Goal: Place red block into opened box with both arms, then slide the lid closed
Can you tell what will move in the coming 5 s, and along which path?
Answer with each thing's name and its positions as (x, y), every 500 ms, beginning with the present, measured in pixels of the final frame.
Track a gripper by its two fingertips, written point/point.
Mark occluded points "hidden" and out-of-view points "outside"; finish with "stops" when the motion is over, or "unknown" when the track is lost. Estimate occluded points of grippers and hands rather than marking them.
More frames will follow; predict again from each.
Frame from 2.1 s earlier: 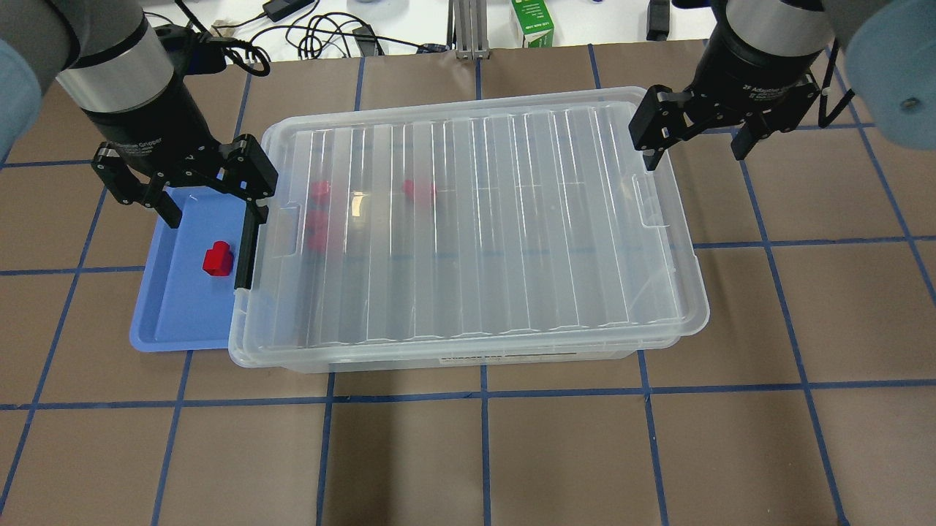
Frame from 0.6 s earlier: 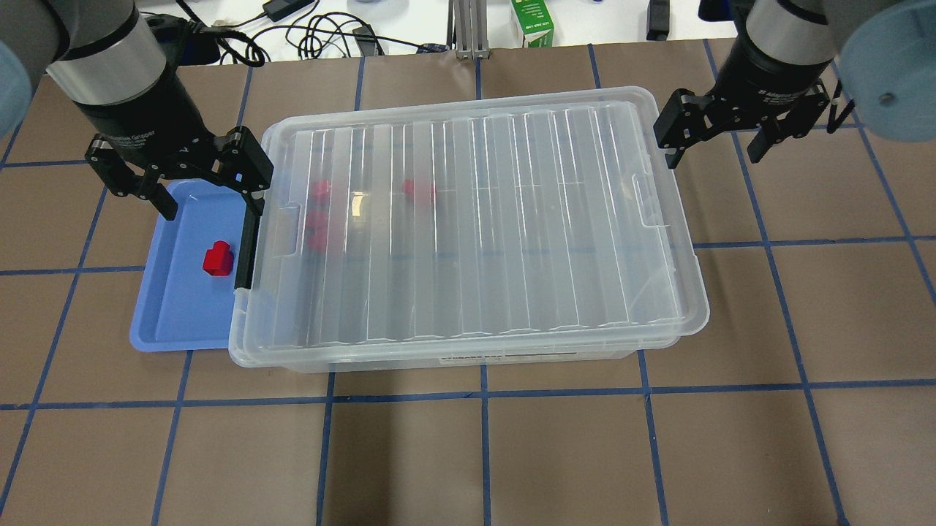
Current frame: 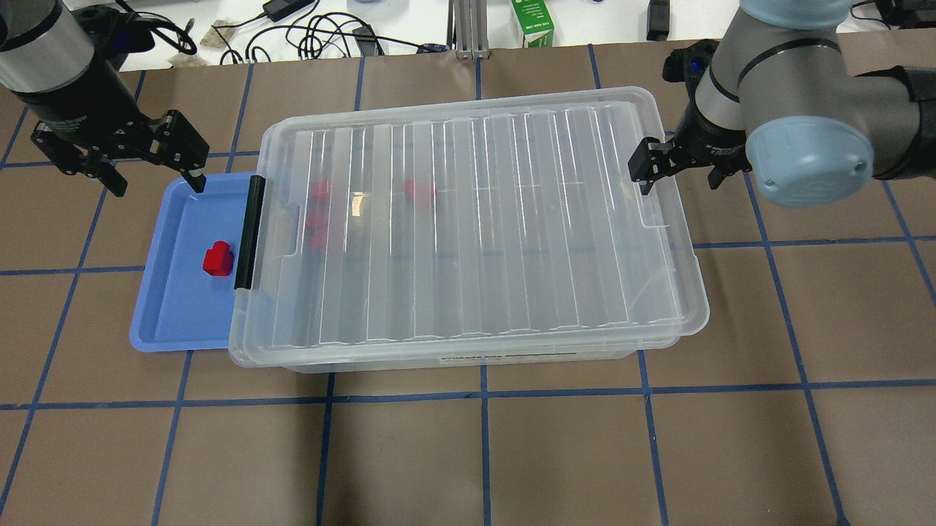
clear plastic lid: (468, 222) (468, 222) (470, 222) (493, 220) (514, 219) (541, 217) (562, 216) (585, 216) (607, 217) (625, 218) (629, 218)
red block: (218, 259) (218, 259) (218, 259) (218, 259) (218, 259) (218, 259) (215, 258) (194, 234) (175, 191) (220, 154) (291, 183)
robot's left gripper: (128, 191)/(201, 188) (87, 199)/(154, 194) (145, 217)/(199, 212) (166, 230)/(216, 230) (184, 248)/(230, 247) (195, 260)/(238, 259) (210, 269)/(231, 268) (198, 247)/(216, 247) (149, 192)/(170, 190) (208, 157)/(232, 155) (284, 193)/(308, 190)
robot's right gripper: (646, 187)/(709, 183) (645, 190)/(707, 185) (661, 189)/(722, 184) (689, 187)/(750, 181) (710, 183)/(772, 177) (731, 180)/(794, 175) (751, 179)/(814, 173) (775, 180)/(837, 173) (798, 180)/(862, 175) (816, 182)/(881, 178) (819, 183)/(884, 178)

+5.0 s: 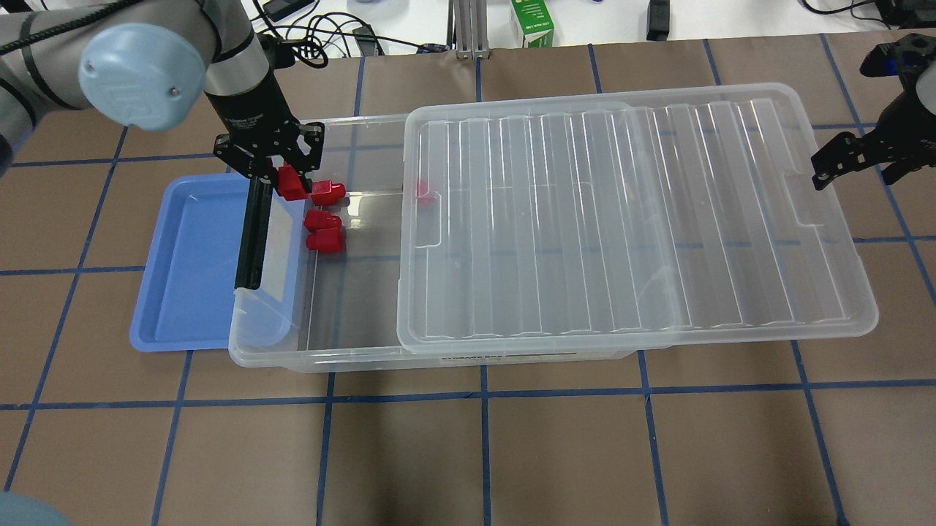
red block: (290, 181) (320, 219) (336, 243) (346, 248) (352, 253) (358, 259) stops
robot's left gripper: (283, 191)/(306, 188) (316, 227)/(337, 224) (333, 253)/(353, 250) (347, 261)/(366, 257) (351, 266)/(370, 263) (353, 270)/(372, 267) (342, 267)/(379, 261) (323, 245)/(375, 237) (279, 194)/(340, 186) (232, 167)/(304, 159) (218, 200)/(294, 192)
robot's right gripper: (819, 183)/(884, 178) (819, 162)/(886, 157) (837, 126)/(914, 119) (810, 119)/(893, 113) (678, 116)/(759, 115) (643, 113)/(722, 111) (643, 113)/(722, 111) (644, 114)/(723, 112) (645, 114)/(725, 111) (718, 102)/(798, 96) (859, 108)/outside

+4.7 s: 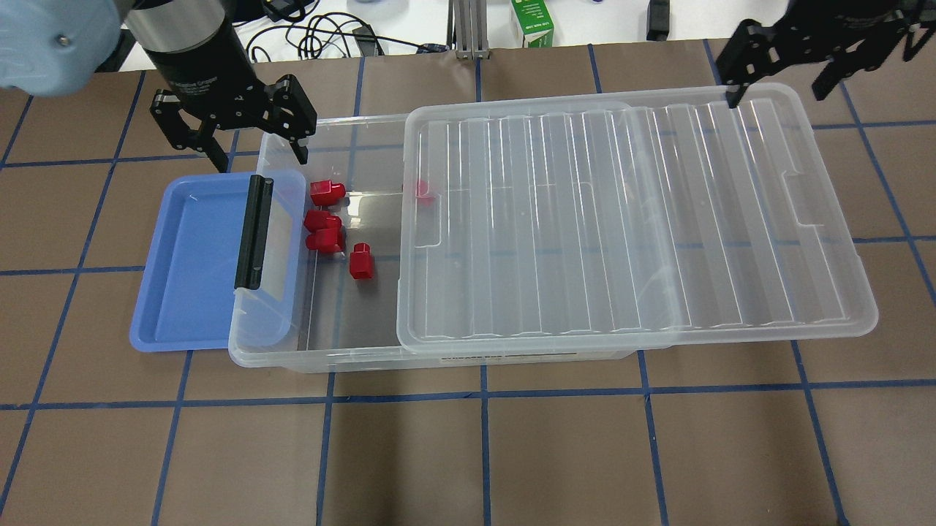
clear plastic lid: (629, 218) (629, 218) (629, 218) (629, 218) (623, 218) (615, 218) (581, 218) (524, 219) (483, 221) (466, 222) (464, 222)
robot's left gripper: (220, 172)/(295, 164) (218, 220)/(294, 212) (202, 223)/(278, 217) (188, 223)/(265, 217) stops
robot's right gripper: (776, 99)/(857, 90) (896, 125)/outside (868, 175)/(935, 166) (846, 199)/(908, 188) (838, 207)/(899, 198) (826, 207)/(887, 200) (788, 204)/(849, 197) (737, 202)/(797, 194) (694, 198)/(755, 190) (677, 197)/(737, 188) (701, 152)/(766, 141)

